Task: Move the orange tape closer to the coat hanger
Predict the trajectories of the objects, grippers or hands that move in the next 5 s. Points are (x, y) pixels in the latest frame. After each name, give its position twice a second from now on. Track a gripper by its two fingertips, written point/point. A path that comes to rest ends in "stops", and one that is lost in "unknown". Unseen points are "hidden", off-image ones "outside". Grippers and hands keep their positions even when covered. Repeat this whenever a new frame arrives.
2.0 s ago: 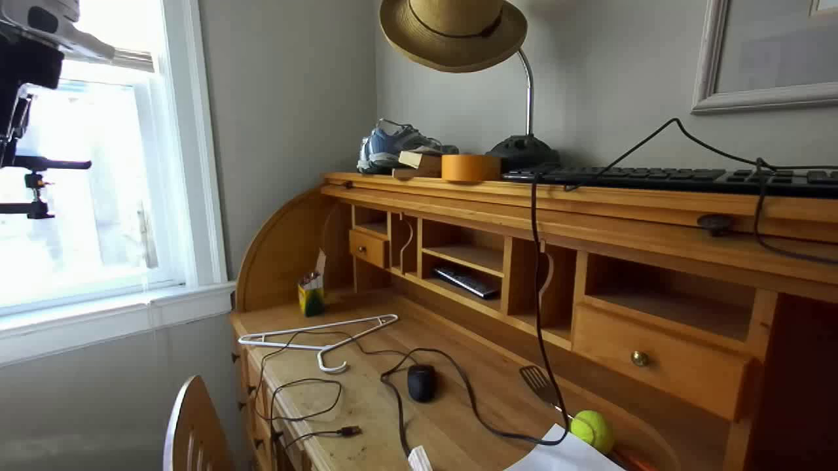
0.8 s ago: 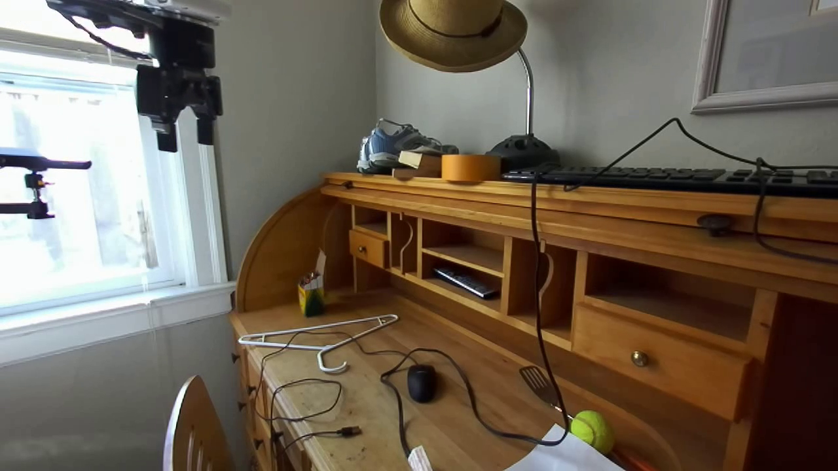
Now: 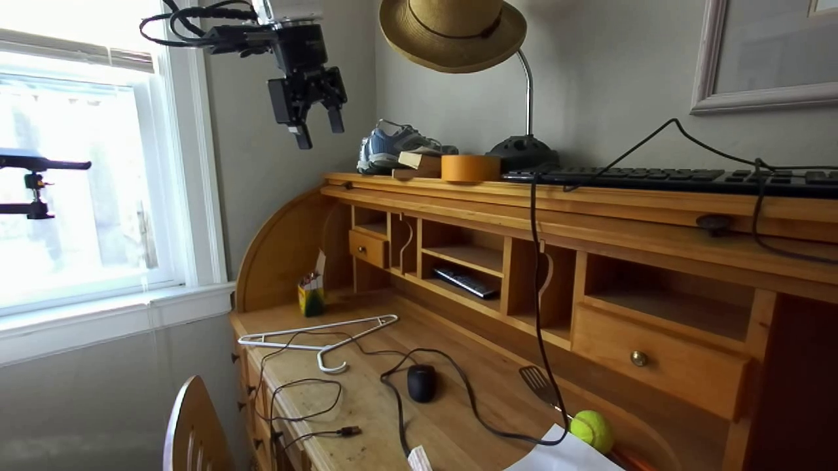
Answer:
gripper: (308, 148)/(338, 133) (312, 145)/(342, 130) (366, 145)/(394, 129) (413, 159)/(436, 141) (434, 168)/(457, 149) (437, 177)/(460, 158) (429, 179)/(454, 162) (434, 179)/(459, 162) (438, 186)/(463, 167) (434, 183)/(460, 166) (430, 185)/(457, 170)

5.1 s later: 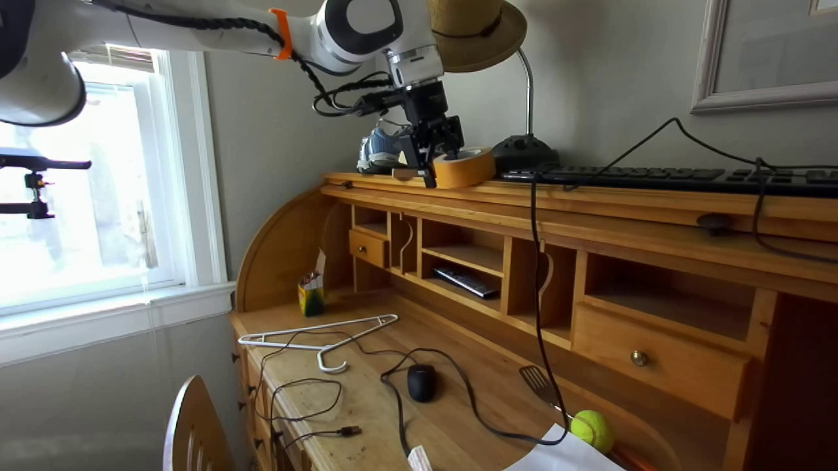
orange tape roll: (463, 167) (460, 170) (457, 172) (470, 157) (475, 157) (471, 167) (467, 164) (463, 161) (413, 146) (368, 166) (350, 199)
gripper: (433, 187)/(456, 174) (440, 191)/(450, 185) (439, 188)/(448, 183) (451, 169)/(458, 163) (455, 166)/(462, 161) (451, 175)/(469, 160) (453, 180)/(468, 167) (449, 176)/(456, 170) (399, 153)/(406, 149) (361, 176)/(365, 172) (349, 219)/(349, 215)

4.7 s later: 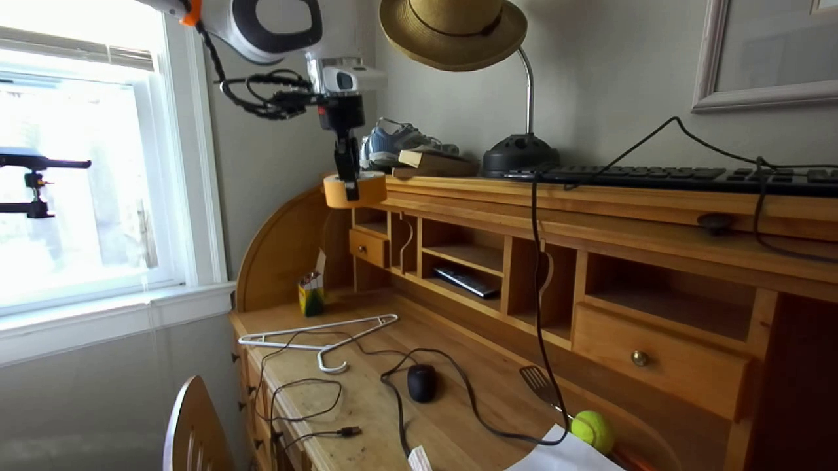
orange tape roll: (355, 190) (347, 208) (348, 242) (350, 255) (351, 269) (352, 282) (360, 309) (375, 320) (386, 323) (390, 327) (391, 333)
gripper: (354, 202)/(355, 198) (349, 216)/(349, 212) (347, 255)/(348, 251) (357, 271)/(360, 266) (350, 287)/(353, 281) (348, 297)/(350, 291) (349, 331)/(352, 325) (368, 334)/(372, 328) (380, 336)/(384, 330) (382, 341)/(386, 335) (383, 345)/(387, 339)

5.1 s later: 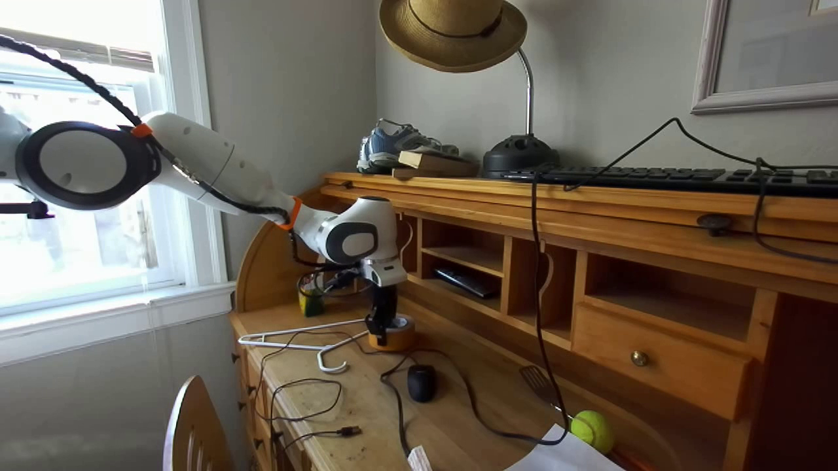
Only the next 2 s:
gripper: (384, 345)/(388, 339) (380, 330)/(389, 315) (375, 333)/(379, 317) (340, 311)/(336, 300) (314, 264)/(305, 253)

